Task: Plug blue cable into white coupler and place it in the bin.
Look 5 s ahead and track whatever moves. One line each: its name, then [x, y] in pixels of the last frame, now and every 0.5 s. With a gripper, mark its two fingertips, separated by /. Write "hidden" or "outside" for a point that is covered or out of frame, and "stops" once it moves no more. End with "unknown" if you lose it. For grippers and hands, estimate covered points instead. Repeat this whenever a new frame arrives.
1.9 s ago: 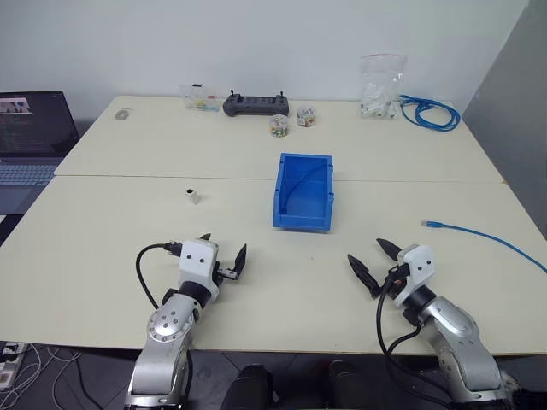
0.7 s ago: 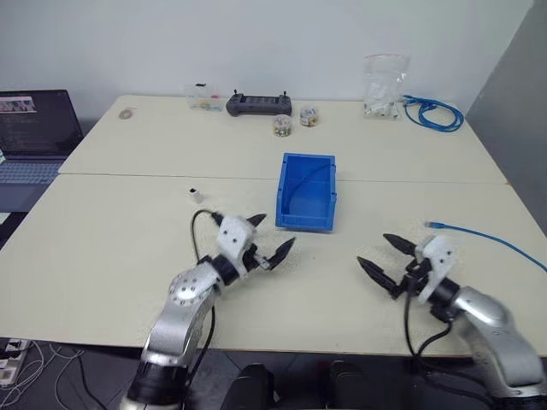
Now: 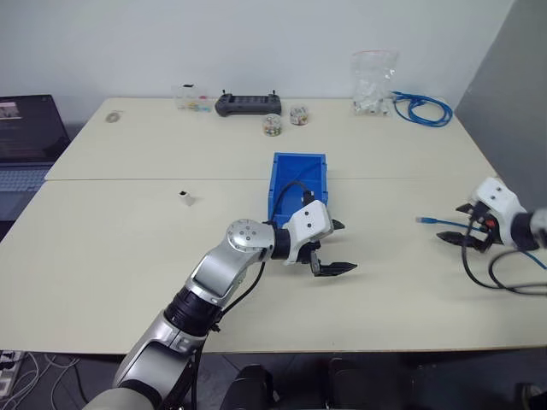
blue ethernet cable: [485, 232] [489, 233] [478, 234] [400, 250] [337, 264] [332, 265] [332, 265] [344, 260] [359, 255] [382, 224] [396, 206]
left gripper: [345, 226]/[357, 266] [357, 221]/[371, 261] [336, 232]/[346, 272] [282, 245]/[293, 283] [235, 257]/[245, 296] [246, 248]/[256, 285] [262, 247]/[268, 280] [273, 254]/[277, 277] [282, 261]/[285, 274] [297, 253]/[299, 259] [303, 246]/[306, 251]
right gripper: [436, 234]/[456, 209] [433, 228]/[442, 213] [426, 227]/[428, 220] [348, 253]/[350, 246] [281, 271]/[282, 259] [304, 282]/[305, 261] [319, 291]/[323, 268] [324, 298]/[328, 274] [328, 304]/[331, 279] [327, 293]/[331, 271] [314, 261]/[319, 244]

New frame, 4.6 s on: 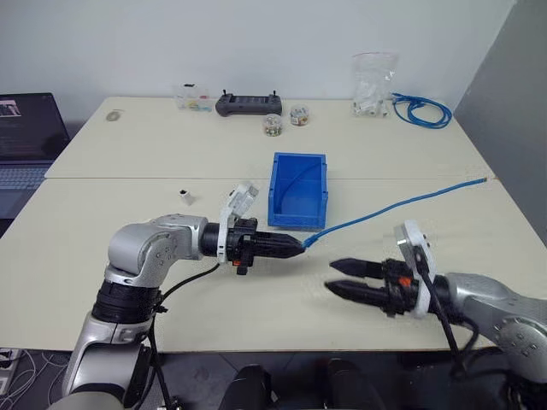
blue ethernet cable: [391, 207] [397, 205] [400, 200] [400, 197] [400, 198] [394, 203] [388, 201] [385, 201] [386, 204] [402, 211] [406, 217]
white coupler: [187, 197] [187, 197] [187, 197] [187, 197] [187, 197] [190, 196] [190, 196] [190, 196] [189, 197] [204, 219] [253, 255]
left gripper: [303, 245]/[305, 250] [303, 246]/[306, 251] [303, 248]/[306, 253] [304, 250]/[306, 256] [275, 250]/[284, 275] [185, 231]/[215, 242] [172, 205]/[200, 215] [182, 193]/[207, 204] [187, 195]/[201, 201] [206, 216]/[217, 223] [256, 252]/[265, 265]
right gripper: [325, 284]/[329, 264] [310, 252]/[315, 237] [305, 240]/[307, 232] [305, 239]/[307, 234] [314, 233]/[314, 229] [311, 235]/[313, 231] [303, 235]/[305, 230] [302, 235]/[303, 230] [301, 239]/[303, 234] [313, 245]/[315, 240] [317, 255]/[319, 249]

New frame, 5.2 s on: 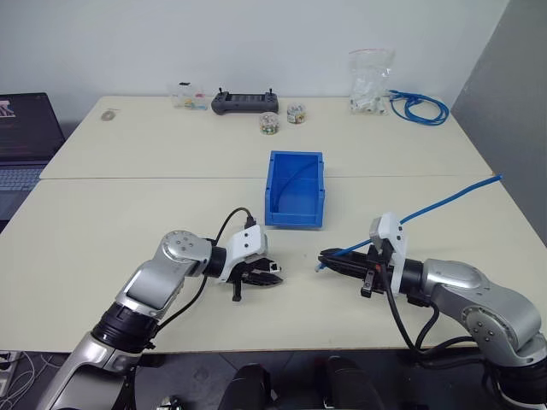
blue ethernet cable: [407, 219] [357, 211] [338, 215] [331, 216] [322, 217] [322, 208] [354, 163] [374, 131] [356, 154] [356, 169] [352, 178]
white coupler: [272, 268] [281, 269] [281, 270] [280, 271] [279, 273] [279, 265] [284, 221] [290, 189] [301, 201] [292, 200] [286, 198]
left gripper: [276, 265]/[283, 280] [284, 267]/[291, 283] [284, 267]/[291, 283] [283, 269]/[289, 284] [282, 271]/[288, 286] [278, 266]/[285, 284] [262, 240]/[272, 268] [249, 216]/[262, 251] [244, 204]/[262, 235] [238, 193]/[257, 224] [215, 182]/[238, 209]
right gripper: [318, 259]/[320, 252] [286, 257]/[288, 250] [281, 262]/[284, 255] [280, 265]/[282, 257] [277, 269]/[279, 261] [278, 261]/[279, 253] [286, 210]/[288, 203] [295, 172]/[298, 165] [317, 190]/[326, 176] [357, 218]/[365, 189] [362, 203]/[370, 171]

